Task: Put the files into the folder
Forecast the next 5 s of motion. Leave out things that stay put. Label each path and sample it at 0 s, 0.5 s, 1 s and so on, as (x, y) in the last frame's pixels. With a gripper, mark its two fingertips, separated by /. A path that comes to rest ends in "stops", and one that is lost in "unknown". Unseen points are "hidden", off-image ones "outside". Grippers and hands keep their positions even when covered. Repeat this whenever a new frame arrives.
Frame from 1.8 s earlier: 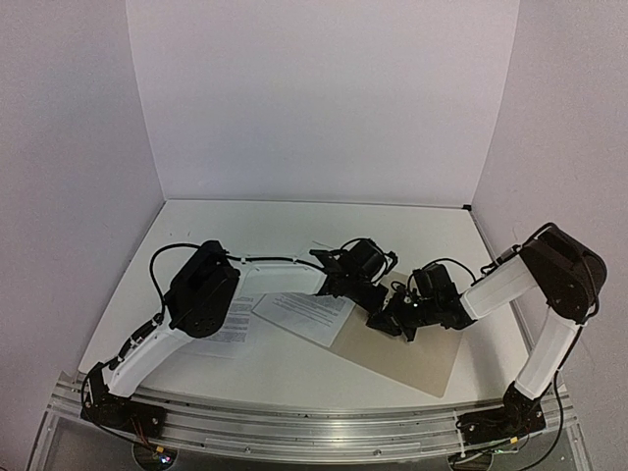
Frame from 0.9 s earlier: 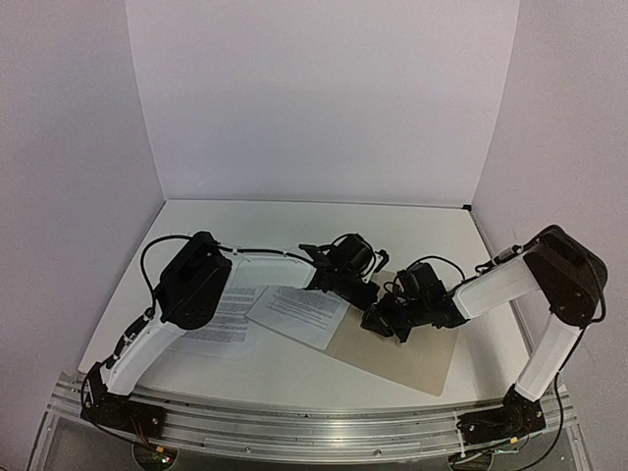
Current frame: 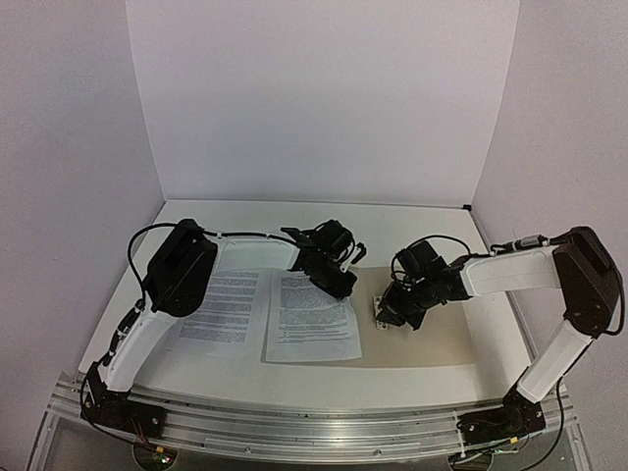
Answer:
robot's left gripper: (347, 294)/(348, 295) (349, 297)/(354, 300) (360, 297)/(366, 301) (336, 296)/(341, 303) (338, 302)/(340, 311) (348, 294)/(350, 304) (329, 257)/(337, 264) (332, 267)/(339, 274) (338, 270)/(345, 277) (342, 271)/(348, 279) (344, 272)/(350, 281)
robot's right gripper: (380, 318)/(381, 318) (380, 311)/(384, 313) (385, 289)/(390, 293) (402, 305)/(405, 307) (401, 283)/(403, 284) (402, 279)/(403, 281) (413, 288)/(415, 288) (398, 324)/(399, 324) (384, 311)/(384, 312) (374, 302)/(374, 302) (365, 283)/(366, 284)

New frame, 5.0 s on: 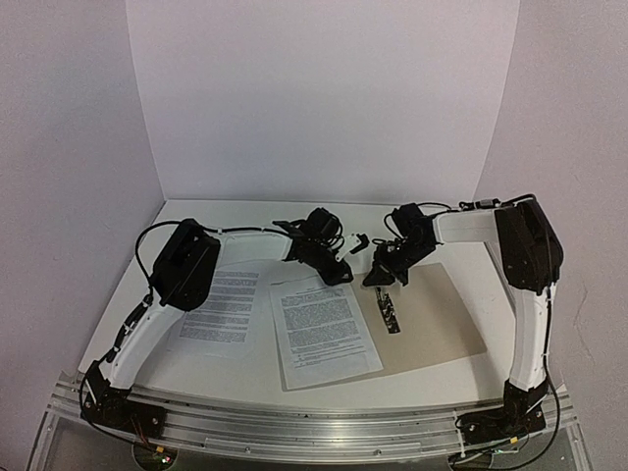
white printed paper sheet: (220, 308) (220, 308) (220, 308) (220, 308) (220, 308) (219, 305) (221, 303) (227, 304) (227, 277) (225, 265) (233, 253)
robot's left gripper: (344, 272)/(350, 281) (349, 255)/(355, 265) (259, 214)/(279, 227) (162, 293)/(189, 283) (176, 308)/(197, 293) (183, 307)/(199, 293) (185, 307)/(200, 294) (181, 298)/(199, 282) (191, 297)/(205, 276) (207, 279)/(211, 258) (213, 253)/(213, 252)
robot's right gripper: (365, 283)/(366, 284) (372, 271)/(372, 272) (320, 239)/(333, 245) (241, 291)/(266, 300) (244, 303)/(269, 314) (235, 298)/(257, 312) (240, 304)/(249, 310) (248, 308)/(249, 308) (239, 266)/(239, 267) (236, 262)/(236, 262) (251, 263)/(252, 264)

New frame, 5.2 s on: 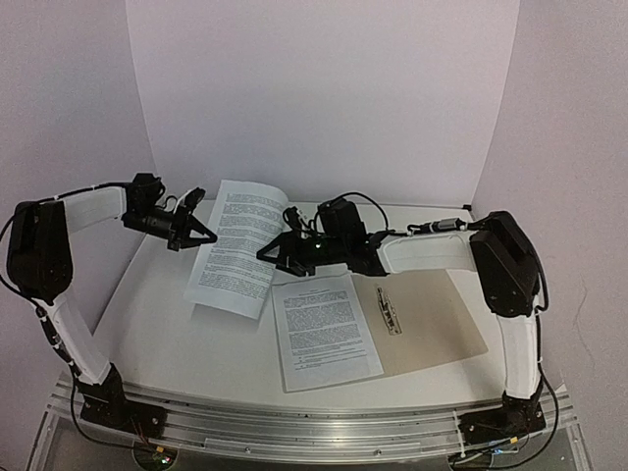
white printed paper sheet: (237, 247) (260, 204) (275, 112) (295, 112) (302, 111) (310, 116) (347, 137) (426, 206) (464, 227) (469, 236) (459, 245)
robot's left gripper: (216, 240)/(216, 239) (243, 200)/(243, 200) (236, 95)/(236, 95) (248, 102)/(248, 102) (251, 102)/(251, 102) (256, 115)/(257, 116) (250, 137)/(266, 158) (342, 264)/(353, 289) (364, 279)/(396, 289) (370, 302)/(401, 309) (359, 305)/(382, 310)
robot's right gripper: (258, 256)/(268, 263) (315, 233)/(340, 241) (326, 215)/(349, 200) (331, 167)/(352, 142) (326, 156)/(333, 133) (332, 145)/(332, 145) (360, 138)/(360, 138) (446, 203)/(447, 203) (469, 223)/(469, 223) (477, 230)/(477, 230) (462, 237)/(463, 237)

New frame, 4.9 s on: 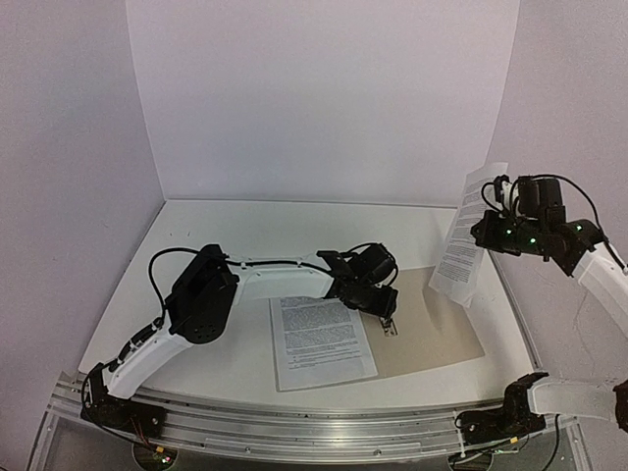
open tan folder with metal clip and printed page: (370, 327) (338, 323) (331, 324) stops
white printed paper sheet: (469, 235) (420, 283) (395, 307) (383, 312) (384, 311) (384, 307) (382, 311) (382, 314) stops
robot's left gripper: (368, 304)/(391, 310) (336, 302)/(358, 307) (324, 304)/(345, 311) (317, 298)/(340, 306) (259, 259)/(284, 270) (217, 295)/(243, 306) (217, 300)/(244, 310) (219, 300)/(246, 310) (220, 301)/(246, 311) (220, 301)/(247, 311) (226, 296)/(250, 304)
robot's right gripper: (473, 230)/(473, 230) (433, 271)/(433, 271) (405, 299)/(405, 299) (395, 294)/(396, 294) (399, 286)/(399, 286) (396, 291)/(397, 290) (393, 293)/(394, 293) (392, 295)/(397, 296) (388, 297)/(409, 300) (393, 299)/(420, 297) (398, 283)/(428, 280)

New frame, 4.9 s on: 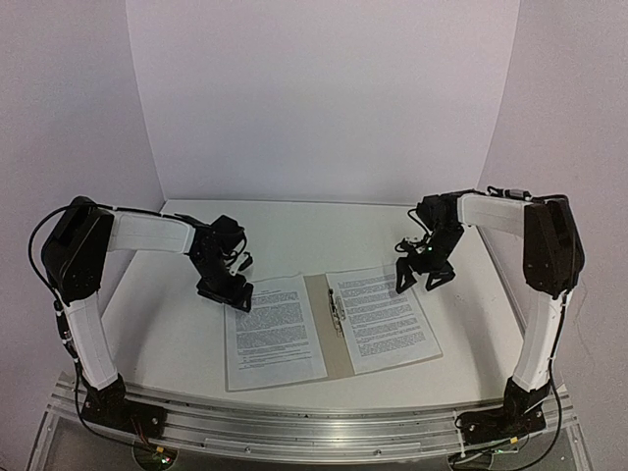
robot's left gripper: (222, 301)/(248, 309) (254, 273)/(275, 283) (267, 279)/(286, 289) stops
robot's right gripper: (398, 291)/(427, 288) (338, 279)/(351, 278) (316, 278)/(332, 276) (316, 284)/(329, 282) (318, 290)/(330, 287) (319, 292)/(329, 290) (324, 300)/(335, 298) (324, 301)/(337, 299) (318, 288)/(328, 285) (321, 290)/(327, 287) (326, 293)/(330, 291)

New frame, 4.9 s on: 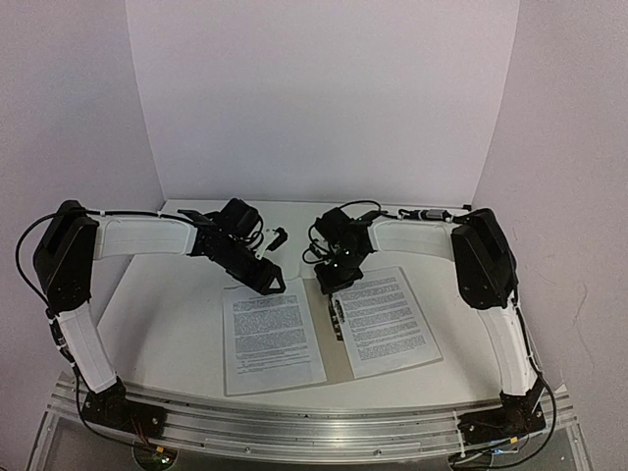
open tan folder with metal clip and printed page: (328, 329) (329, 342) (330, 348) stops
white printed paper sheet: (382, 322) (386, 337) (389, 344) stops
robot's left gripper: (264, 280)/(282, 290) (264, 280)/(282, 290) (264, 279)/(282, 289) (264, 279)/(282, 289) (295, 308)/(296, 334) (314, 333)/(308, 359) (320, 335)/(319, 356) (316, 345)/(316, 364) (316, 348)/(315, 367) stops
robot's right gripper: (324, 292)/(328, 290) (330, 294)/(334, 293) (330, 310)/(335, 309) (336, 337)/(342, 335) (336, 333)/(349, 334) (341, 339)/(346, 341) (336, 333)/(342, 335) (341, 344)/(346, 346) (339, 344)/(349, 347) (336, 342)/(345, 346) (343, 350)/(344, 351)

